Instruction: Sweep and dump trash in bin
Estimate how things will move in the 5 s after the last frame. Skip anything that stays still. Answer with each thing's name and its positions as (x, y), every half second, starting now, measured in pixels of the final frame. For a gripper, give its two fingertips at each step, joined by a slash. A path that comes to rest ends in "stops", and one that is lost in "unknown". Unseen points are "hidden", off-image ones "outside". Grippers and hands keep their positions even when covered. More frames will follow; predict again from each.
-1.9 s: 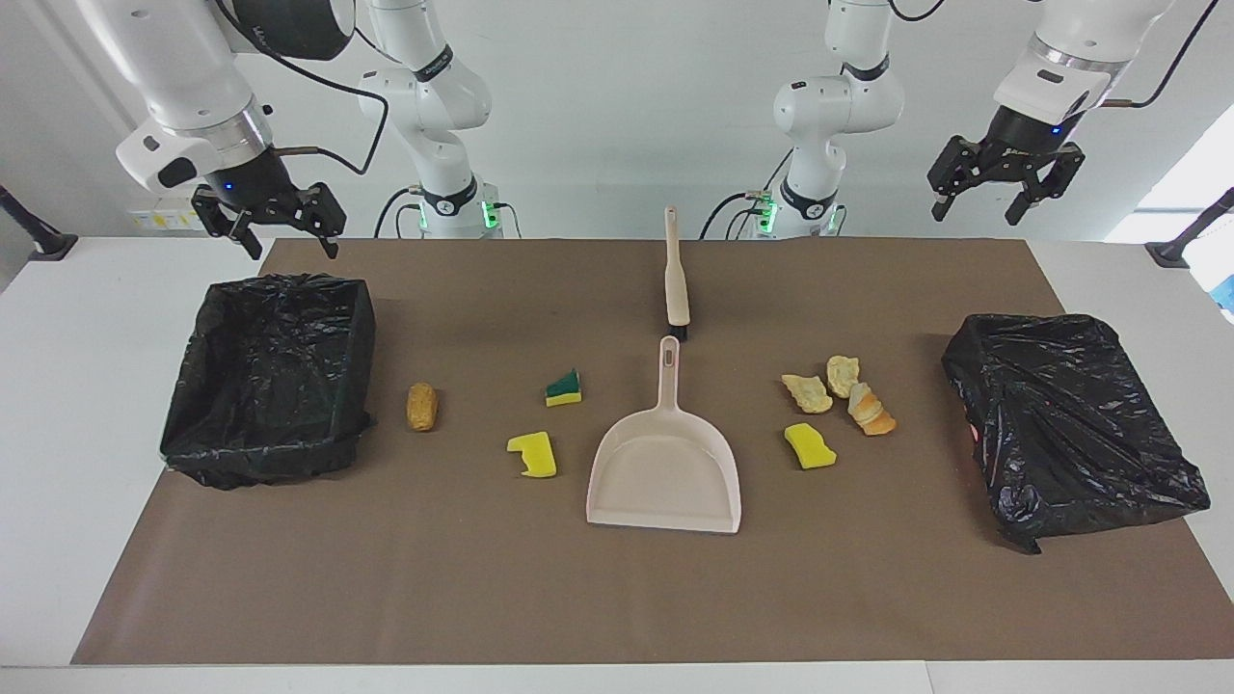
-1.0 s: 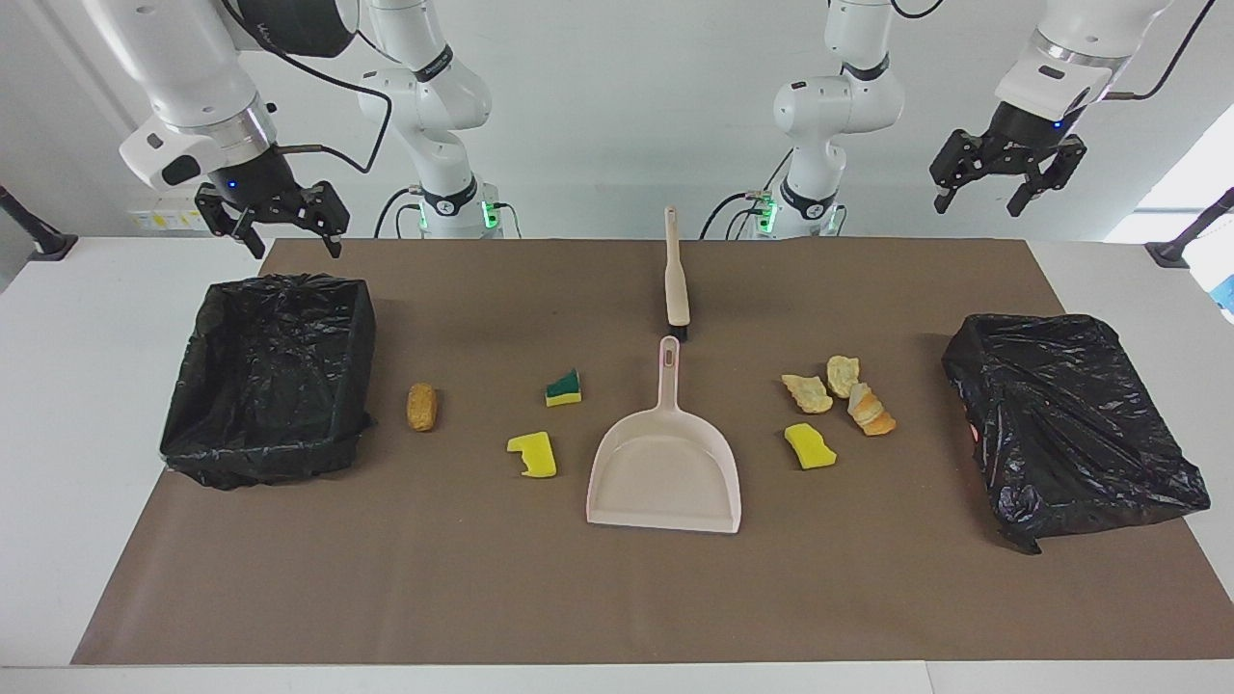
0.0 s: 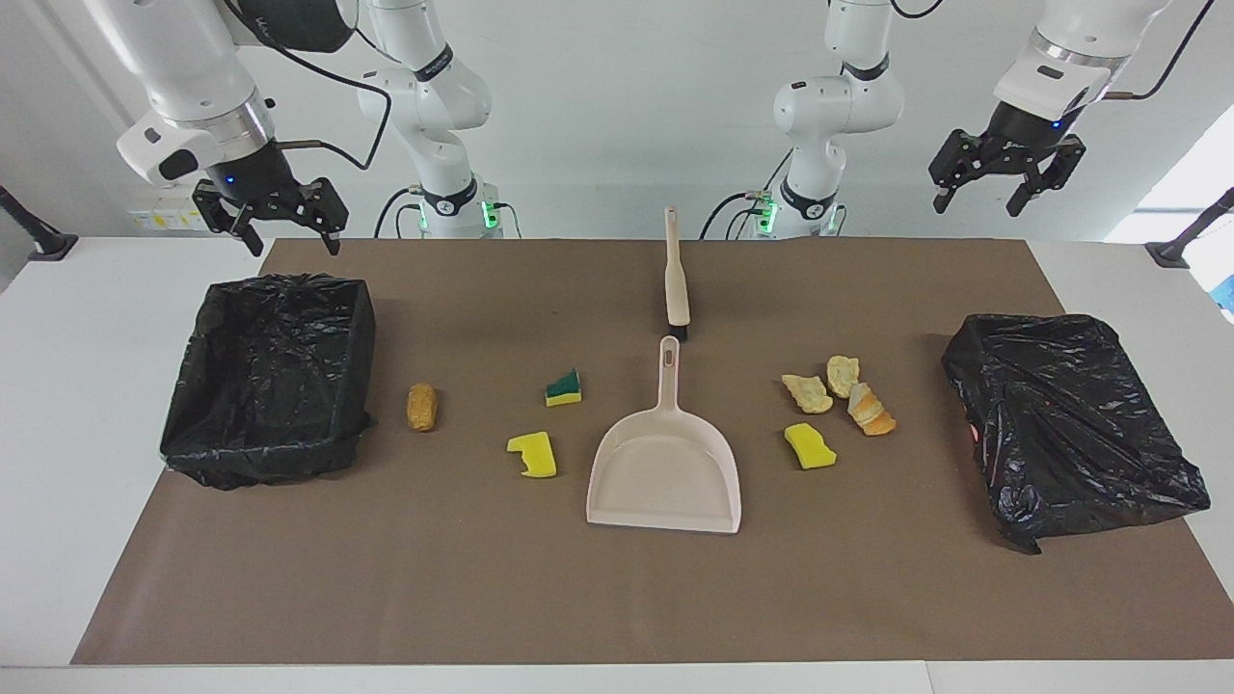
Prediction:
robot's left gripper: (936, 205)/(1005, 208) (901, 203)/(968, 209) (884, 207)/(949, 213) (830, 204)/(894, 208) (766, 206)/(826, 210) (701, 214)/(754, 216) (660, 224)/(706, 225) (648, 246)/(692, 245) (644, 247)/(687, 246) (652, 244)/(685, 242) (677, 243)/(689, 243)
robot's right gripper: (262, 252)/(333, 251) (262, 252)/(333, 251) (261, 251)/(332, 250) (261, 250)/(332, 249) (260, 249)/(332, 249) (258, 249)/(329, 248) (300, 270)/(370, 266) (346, 308)/(413, 303) stops

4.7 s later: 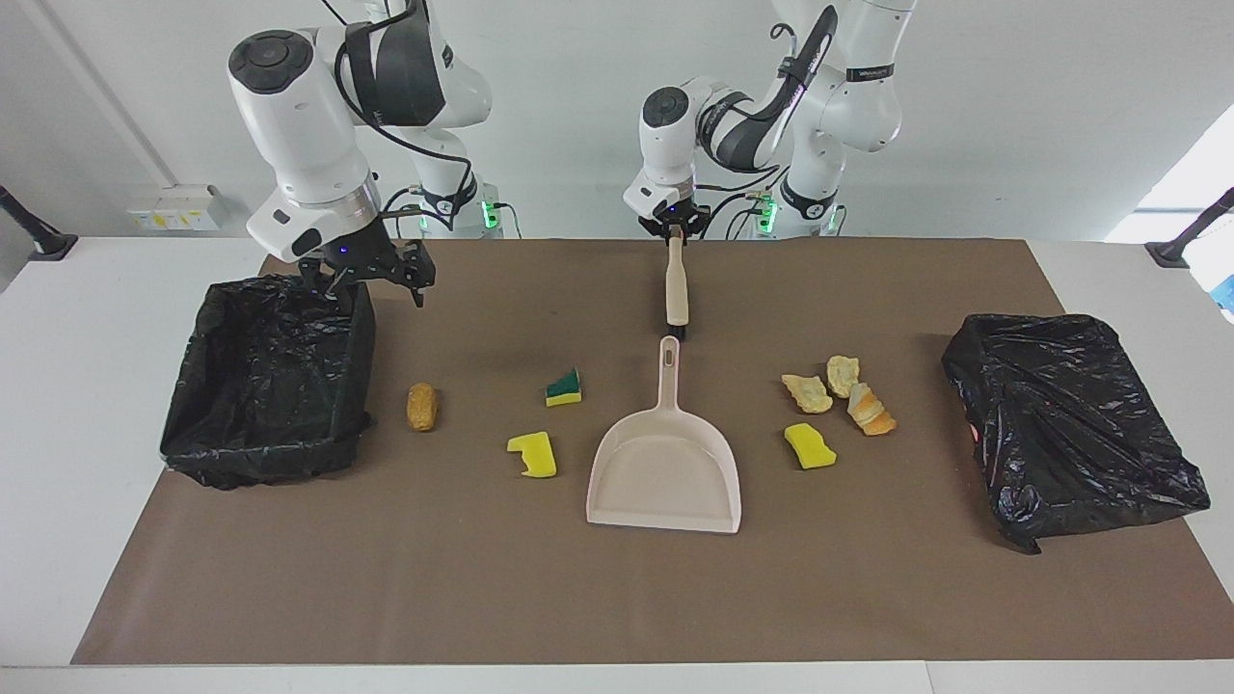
beige hand brush: (677, 281) (693, 288) (777, 297) (882, 328) (939, 359) (938, 359) (937, 359) (939, 359) (948, 361) (906, 382) (852, 382)
beige dustpan: (665, 457) (665, 457) (665, 457) (665, 457) (665, 457) (665, 457) (658, 454) (669, 447) (666, 431) (644, 411) (647, 413)
striped croissant piece: (870, 409) (870, 409) (870, 409) (870, 409) (870, 409) (870, 409) (870, 409) (870, 409) (870, 409) (864, 408) (832, 406)
robot's left gripper: (665, 243)/(683, 242) (685, 242)/(698, 243) (763, 235)/(777, 235) (873, 273)/(888, 273) (910, 299)/(925, 298) (908, 299)/(924, 298) (908, 298)/(924, 297) (908, 298)/(923, 297) (916, 311)/(930, 309) (878, 331)/(892, 328) (821, 329)/(835, 327)
robot's right gripper: (351, 308)/(417, 304) (351, 308)/(418, 304) (397, 329)/(461, 325) (527, 378)/(585, 378) (617, 381)/(671, 387) (643, 381)/(695, 385) (645, 382)/(679, 386) (656, 372)/(675, 373) (612, 355)/(629, 349) (564, 365)/(574, 351) (574, 381)/(581, 367)

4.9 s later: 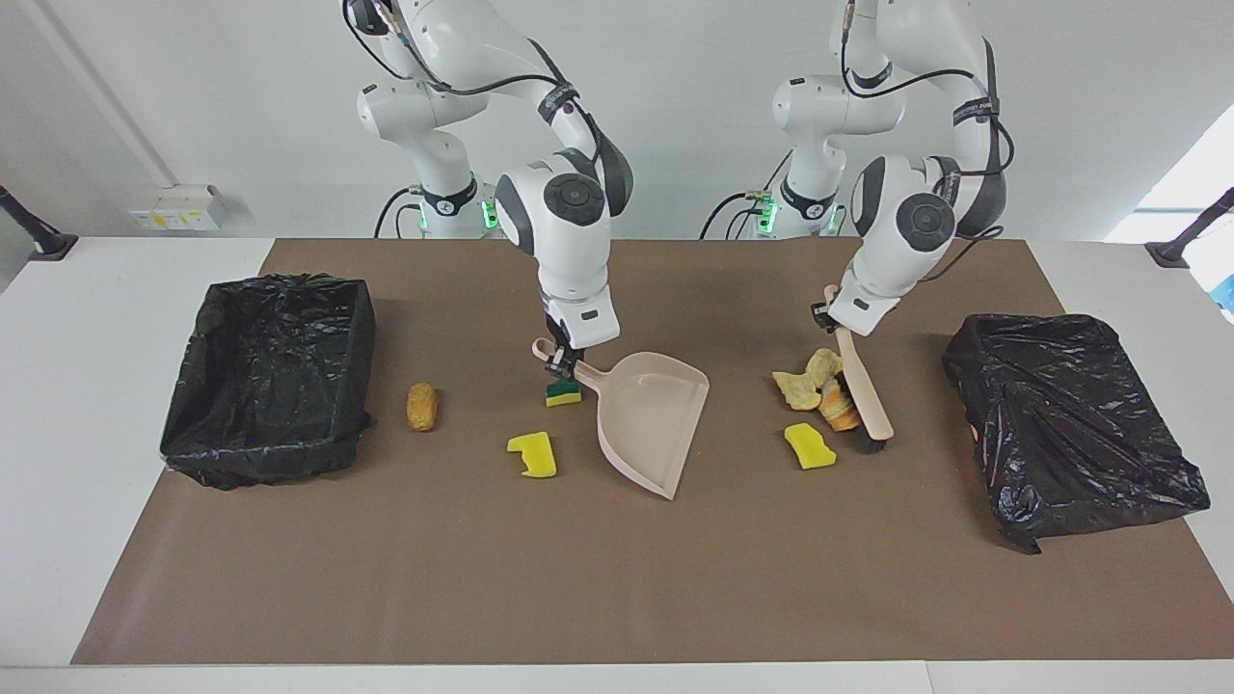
beige hand brush: (856, 382) (829, 382) (870, 354) (827, 362) (757, 353) (732, 351) (769, 334) (755, 312) (728, 312) (753, 333) (835, 371)
beige dustpan: (642, 414) (672, 405) (673, 388) stops
pale bread chunk: (796, 389) (779, 384) (779, 384) (775, 382) (729, 361) (686, 360) (677, 360) (677, 360) (669, 364) (662, 367) (660, 370)
round pale bread piece: (823, 366) (806, 361) (812, 360) (791, 357) (738, 338) (733, 337) (732, 339) (728, 341) (706, 346) (693, 350) (693, 352)
striped croissant piece: (837, 407) (808, 405) (808, 407) (806, 407) (737, 396) (697, 392) stops
robot's left gripper: (831, 329)/(844, 327) (800, 330)/(813, 327) (832, 304)/(844, 299) (798, 312)/(811, 309) (735, 306)/(748, 305) (698, 299)/(711, 299) (752, 288)/(764, 285) (729, 249)/(741, 246) (695, 265)/(707, 262) (710, 280)/(722, 279) (818, 317)/(833, 317)
robot's right gripper: (567, 379)/(575, 365) (596, 389)/(600, 374) stops

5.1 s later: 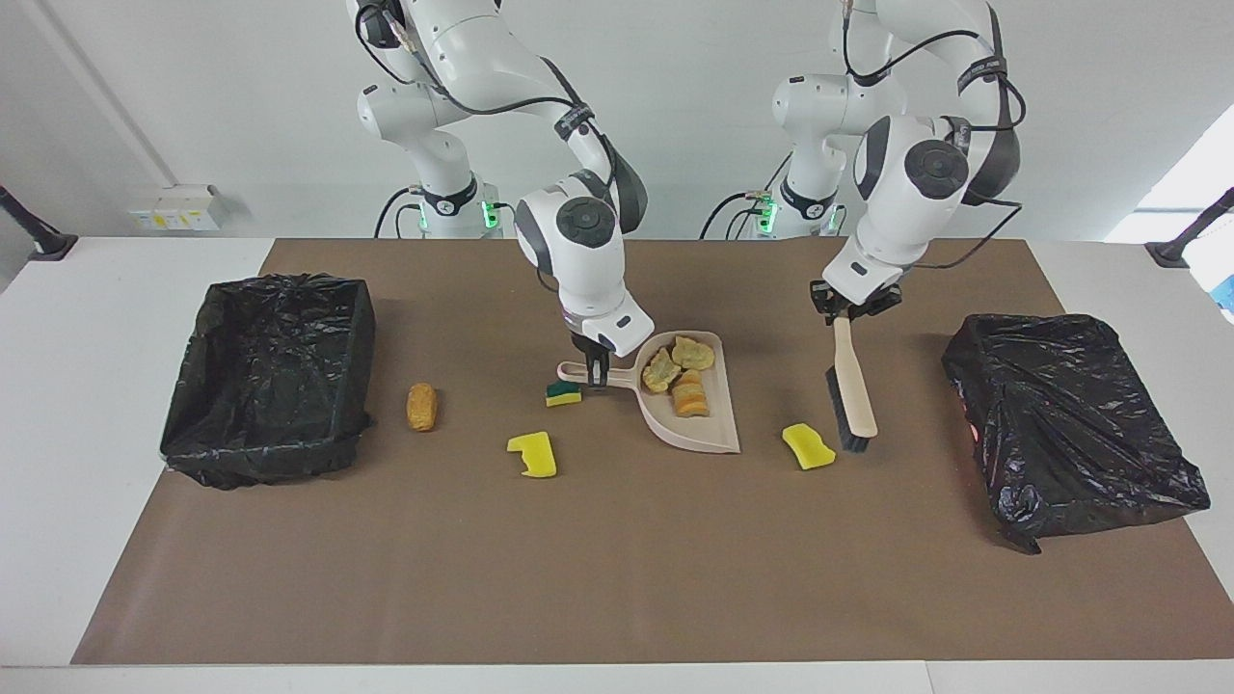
beige hand brush: (848, 378) (852, 418) (817, 407) (788, 392) (769, 378) (743, 359) (729, 340) (754, 339) (792, 343) (776, 332) (700, 313)
beige dustpan: (675, 387) (665, 405) (669, 402) (672, 399) (666, 389) (663, 383) (669, 386) (659, 385) (611, 377) (483, 368) (307, 345)
yellow sponge piece: (808, 445) (808, 445) (780, 430) (757, 415) (739, 399) (714, 383) (697, 374) (699, 374) (659, 365) (540, 352) (371, 332)
pale bread chunk: (659, 370) (654, 385) (658, 383) (660, 380) (653, 370) (648, 364) (653, 367) (642, 366) (594, 359) (470, 349) (295, 326)
round pale bread piece: (692, 353) (688, 370) (692, 366) (695, 362) (686, 354) (677, 347) (680, 348) (672, 348) (627, 339) (507, 324) (339, 301)
striped croissant piece: (688, 393) (681, 410) (686, 408) (689, 404) (681, 393) (673, 387) (676, 391) (668, 391) (623, 384) (500, 373) (328, 351)
robot's left gripper: (830, 323)/(845, 323) (845, 360)/(860, 362) (814, 348)/(828, 350) (774, 330)/(787, 332) (769, 311)/(783, 313) (739, 296)/(752, 298) (731, 277)/(745, 280) (756, 282)/(770, 284) (775, 283)/(790, 285) (773, 271)/(787, 273) (680, 262)/(694, 261)
robot's right gripper: (600, 390)/(600, 375) (590, 400)/(592, 385) (589, 401)/(591, 386) (597, 399)/(598, 384) (589, 383)/(590, 368) (582, 379)/(583, 364) (597, 387)/(597, 372) (577, 390)/(577, 375) (544, 389)/(543, 373) (397, 380)/(398, 362) (201, 363)/(203, 345)

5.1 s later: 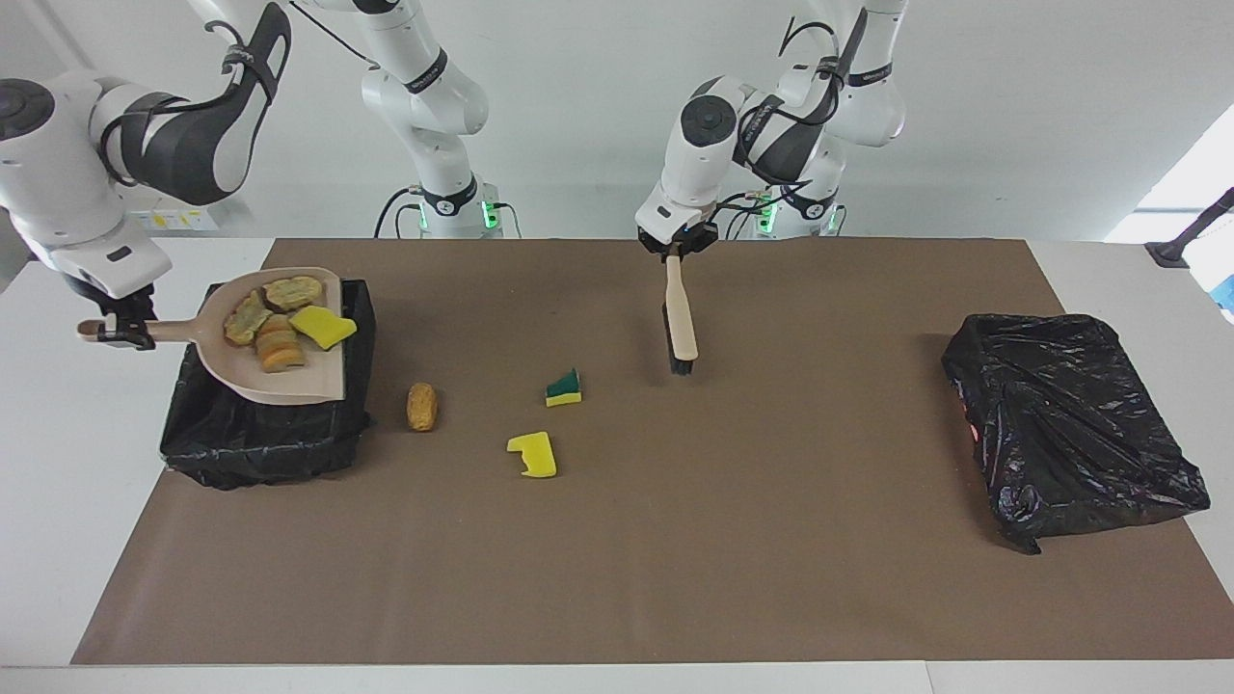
beige hand brush: (677, 308) (644, 301) (648, 308) (648, 307) (648, 307) (648, 307) (648, 307) (648, 307) hidden hidden (648, 307)
beige dustpan: (256, 337) (192, 345) (193, 324) (173, 317) (224, 331) (337, 374) (447, 429) (543, 452) (612, 478) (642, 488) (642, 488)
yellow sponge piece: (322, 326) (292, 358) (312, 362) (314, 364) (314, 364) hidden (314, 364) stops
pale bread chunk: (245, 318) (197, 326) (257, 333) (277, 350) hidden hidden (276, 349) stops
round pale bread piece: (291, 293) (249, 310) (312, 324) (338, 331) (339, 332) hidden (339, 332) stops
striped croissant piece: (278, 343) (226, 358) (284, 366) (261, 390) stops
robot's left gripper: (664, 260)/(677, 259) (632, 257)/(644, 257) (635, 264)/(648, 264) (626, 264)/(658, 263) (632, 270)/(678, 267) (725, 315)/(774, 307) (823, 284)/(877, 284) (888, 243)/(945, 247) (907, 220)/(966, 223) stops
robot's right gripper: (148, 348)/(152, 329) (75, 329)/(82, 310) (82, 302)/(89, 283) (53, 283)/(61, 265) (102, 292)/(114, 275) (243, 317)/(261, 304) (395, 348)/(416, 341) (528, 365)/(548, 364) (630, 400)/(648, 402) (645, 401)/(668, 403) (630, 333)/(683, 334)

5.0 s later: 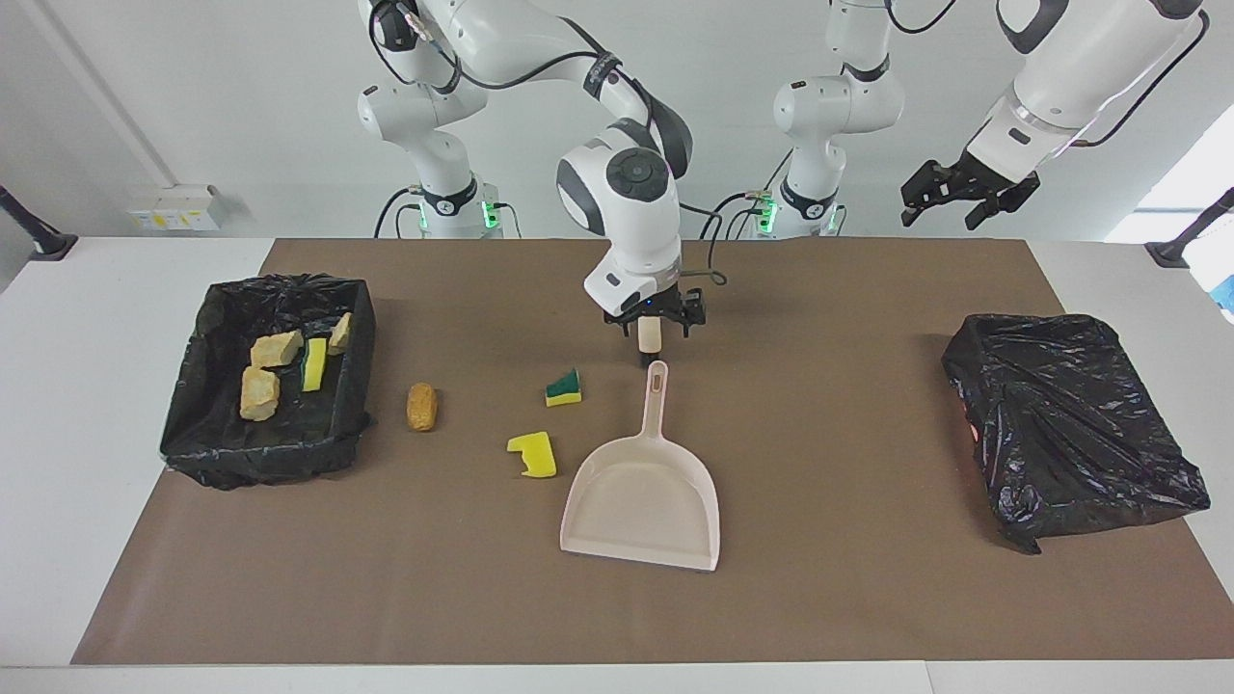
beige hand brush: (648, 307) (648, 307) (648, 307) (637, 307) (619, 305) (531, 322) (441, 349) (395, 376) (445, 393) (497, 389) (546, 382)
beige dustpan: (642, 488) (642, 488) (642, 488) (642, 488) (642, 488) (642, 488) (642, 488) (647, 487) (670, 465) (721, 405) (728, 363)
small brown bread roll: (422, 405) (422, 405) (422, 405) (422, 405) (422, 405) (422, 405) (422, 405) (430, 404) (470, 402) (521, 397) (570, 391)
green and yellow sponge piece: (563, 389) (563, 389) (563, 389) (563, 389) (563, 389) (563, 389) (563, 389) (563, 389) (564, 389) (569, 388) (599, 382)
notched yellow sponge piece: (534, 453) (534, 453) (534, 453) (534, 453) (534, 453) (534, 453) (534, 453) (534, 453) (536, 453) (548, 456) (566, 458)
robot's left gripper: (909, 222)/(969, 225) (913, 270)/(976, 274) (853, 327)/(920, 332) (740, 389)/(804, 392) (665, 399)/(724, 407) (634, 399)/(688, 407) (630, 397)/(682, 405) (654, 393)/(673, 395) (698, 365)/(716, 370) (788, 320)/(805, 330) (800, 294)/(812, 306)
robot's right gripper: (630, 334)/(683, 335) (625, 278)/(673, 279) (620, 269)/(659, 272) (630, 269)/(651, 271) (630, 266)/(643, 267) (532, 270)/(546, 272) (435, 299)/(450, 302) (387, 330)/(402, 330) (437, 347)/(451, 346) (491, 346)/(504, 345) (541, 337)/(554, 336)

